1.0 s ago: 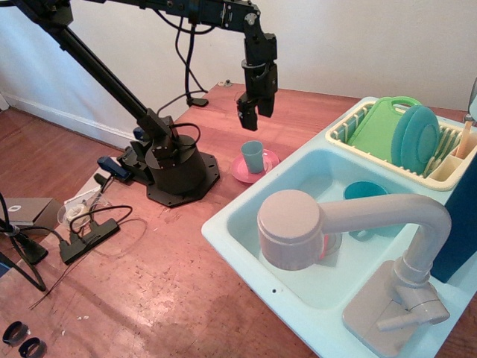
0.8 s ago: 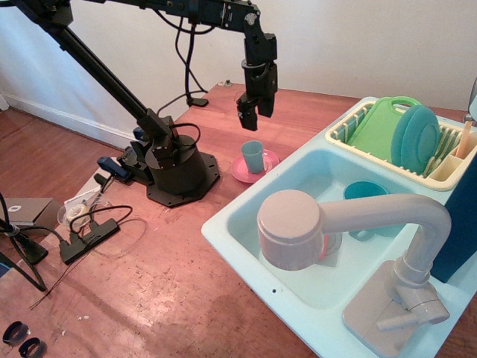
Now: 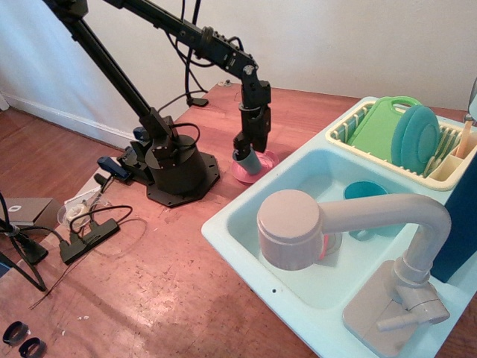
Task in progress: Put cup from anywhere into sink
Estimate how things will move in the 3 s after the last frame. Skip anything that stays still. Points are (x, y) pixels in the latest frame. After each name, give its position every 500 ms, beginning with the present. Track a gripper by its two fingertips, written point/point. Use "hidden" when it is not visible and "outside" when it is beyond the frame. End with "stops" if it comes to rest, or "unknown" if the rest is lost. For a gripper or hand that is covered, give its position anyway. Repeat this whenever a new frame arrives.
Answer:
light blue cup: (247, 160) (252, 158) (260, 151) (282, 103) (316, 136) (304, 177) (303, 191)
black robot gripper: (244, 158)/(260, 152) (252, 155)/(263, 152) (262, 146)/(266, 146) (283, 96)/(288, 96) (323, 131)/(330, 131) (311, 175)/(321, 176) (303, 164)/(332, 153)

